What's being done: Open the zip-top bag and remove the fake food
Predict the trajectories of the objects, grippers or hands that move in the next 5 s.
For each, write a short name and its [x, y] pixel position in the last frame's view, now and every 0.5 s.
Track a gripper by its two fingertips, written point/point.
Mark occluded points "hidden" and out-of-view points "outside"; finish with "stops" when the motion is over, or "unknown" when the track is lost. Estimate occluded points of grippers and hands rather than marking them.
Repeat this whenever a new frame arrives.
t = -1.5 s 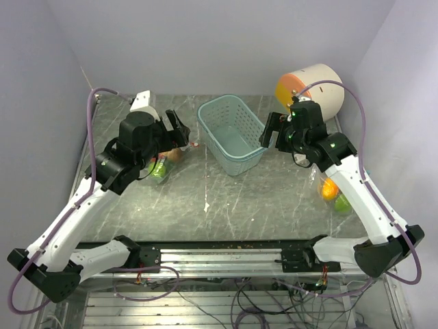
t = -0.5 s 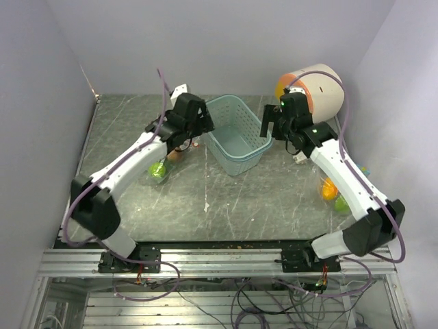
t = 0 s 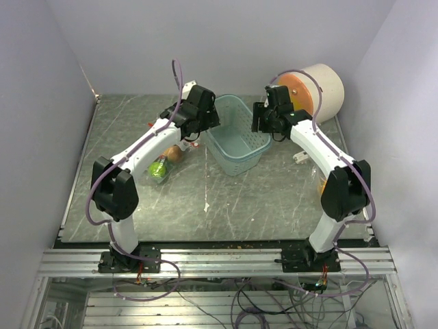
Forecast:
teal plastic basket: [233, 135] [231, 125] [228, 116] [227, 112] [227, 112] [227, 112] [238, 112] [262, 111] stops
robot's left gripper: [195, 128]/[214, 121] [178, 129]/[198, 121] [169, 136]/[191, 130] [167, 143]/[187, 138] [171, 128]/[190, 122] [178, 116]/[197, 109] [198, 118]/[215, 111] [218, 121]/[235, 115] [176, 126]/[197, 121] [140, 156]/[158, 145] [130, 169]/[147, 156]
robot's right gripper: [253, 127]/[267, 128] [254, 124]/[256, 125] [245, 113]/[257, 114] [258, 98]/[278, 101] [262, 121]/[271, 123] [261, 115]/[268, 117] [266, 118]/[272, 119] [269, 122]/[276, 123] [253, 115]/[263, 116] [193, 143]/[209, 139] [186, 150]/[201, 146]

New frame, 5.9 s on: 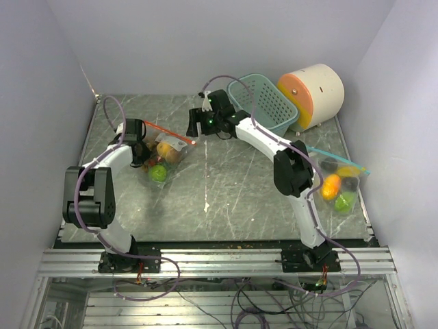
red-zipper clear bag of fake food: [163, 155] [163, 155] [163, 155] [181, 146] [195, 142] [193, 152] [212, 153] [222, 145] [222, 148] [222, 152] [222, 156]
robot's left gripper: [146, 159]/[146, 159] [144, 162]/[144, 162] [143, 162]/[145, 161] [129, 124]/[150, 116] [164, 103]/[181, 109] [178, 91]/[191, 103] [205, 113]/[216, 121] [207, 119]/[215, 127] [207, 114]/[214, 129] [209, 117]/[212, 136] [218, 125]/[216, 144]
robot's right gripper: [187, 135]/[201, 133] [189, 149]/[193, 149] [190, 140]/[191, 140] [191, 120]/[192, 120] [197, 122]/[198, 121] [198, 126]/[199, 125] [209, 125]/[210, 124] [225, 118]/[226, 118] [225, 126]/[226, 126] [227, 139]/[227, 138] [227, 140]/[227, 139]

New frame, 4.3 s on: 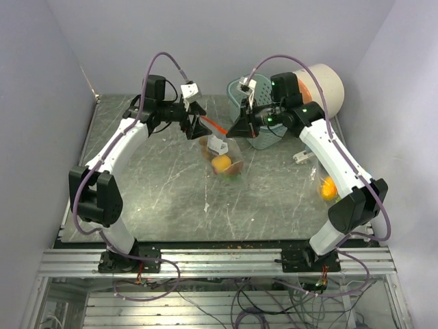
red-zipper clear bag of fake food: [222, 151] [222, 154] [224, 161] [227, 159] [227, 148] [220, 140] [216, 136] [217, 139] [216, 142] [220, 145] [220, 145]
robot's left gripper: [207, 115]/[212, 132] [215, 121]/[214, 140] [223, 131]/[221, 142] [225, 132]/[225, 132] [226, 127]/[226, 127] [216, 111]/[216, 111] [214, 115]/[214, 115] [213, 119]/[213, 119] [214, 114]/[214, 117] [229, 106]/[229, 112] [229, 112]/[227, 114]
robot's right gripper: [227, 134]/[227, 133] [227, 141]/[228, 140] [227, 140]/[227, 139] [227, 134]/[229, 130] [224, 121]/[232, 113] [223, 123]/[227, 115] [221, 116]/[223, 112] [222, 117]/[223, 114] [222, 118]/[222, 117] [221, 121]/[221, 121] [220, 122]/[220, 122]

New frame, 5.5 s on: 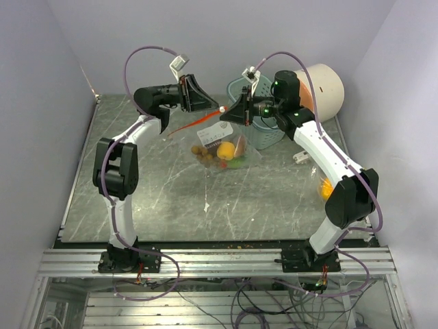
red-zipper clear bag of fake food: [219, 143] [220, 139] [219, 139] [219, 140] [217, 142] [213, 142] [214, 141] [214, 143] [206, 145] [188, 147] [192, 141]
robot's left gripper: [219, 107]/[219, 108] [208, 85]/[211, 89] [221, 102]/[224, 110] [220, 99]/[221, 109] [220, 98]/[222, 109] [220, 107]/[221, 114] [220, 110]/[220, 110] [213, 112]/[213, 112] [204, 120]/[204, 120] [201, 119]/[201, 119] [197, 109]/[197, 109]
robot's right gripper: [220, 118]/[220, 117] [221, 115]/[221, 115] [221, 116]/[221, 115] [221, 115]/[221, 115] [216, 118]/[216, 118] [213, 118]/[214, 117] [213, 117]/[214, 116] [211, 117]/[212, 116] [218, 107]/[218, 107] [197, 108]/[205, 100] [191, 96]/[203, 97]

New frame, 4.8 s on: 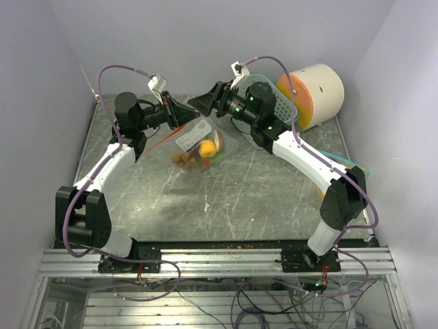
red-zipper clear bag of fake food: [195, 143] [184, 138] [190, 141] [185, 146] [183, 151] [183, 152] [184, 154] [188, 152] [197, 146] [194, 140] [170, 139]
robot's left gripper: [199, 113]/[199, 113] [194, 104]/[194, 104] [196, 108]/[196, 108] [194, 117]/[194, 117] [190, 123]/[190, 123] [190, 121]/[190, 121] [189, 124]/[189, 124] [184, 137]/[184, 137] [174, 150]/[174, 150] [165, 153]/[165, 153] [158, 146]/[158, 146]
robot's right gripper: [189, 100]/[201, 98] [186, 94]/[194, 97] [190, 98]/[191, 99] [201, 98]/[201, 99] [202, 84]/[212, 88] [182, 106]/[192, 107] [187, 115]/[188, 115] [199, 111]/[200, 111] [216, 97]/[216, 97] [195, 94]/[195, 94] [185, 103]/[188, 104]

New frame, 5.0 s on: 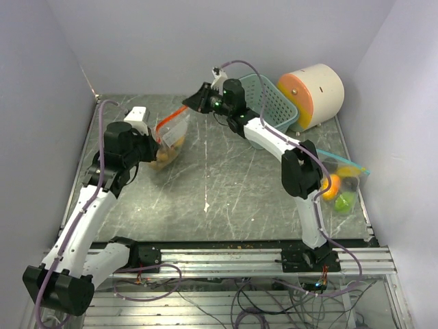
red-zipper clear bag of fake food: [170, 138] [183, 158] [190, 169] [190, 170] [190, 170] [190, 170] [190, 170] [188, 169] [189, 169] [190, 166] [193, 168]
robot's left gripper: [158, 144]/[158, 144] [166, 163]/[171, 164] [171, 157]/[188, 161] [180, 158]/[197, 163] [192, 169]/[208, 177] [195, 170]/[208, 178] [196, 175]/[206, 180] [200, 176]/[200, 176] [203, 172]/[203, 172] [206, 155]/[206, 155] [196, 148]/[214, 154]
robot's right gripper: [184, 102]/[186, 102] [194, 107]/[210, 110] [212, 135]/[221, 138] [219, 162]/[221, 163] [221, 171]/[223, 173] [221, 169]/[223, 171] [223, 168]/[225, 169] [223, 167]/[224, 168] [209, 167]/[210, 168] [208, 174]/[209, 174] [208, 169]/[209, 169]

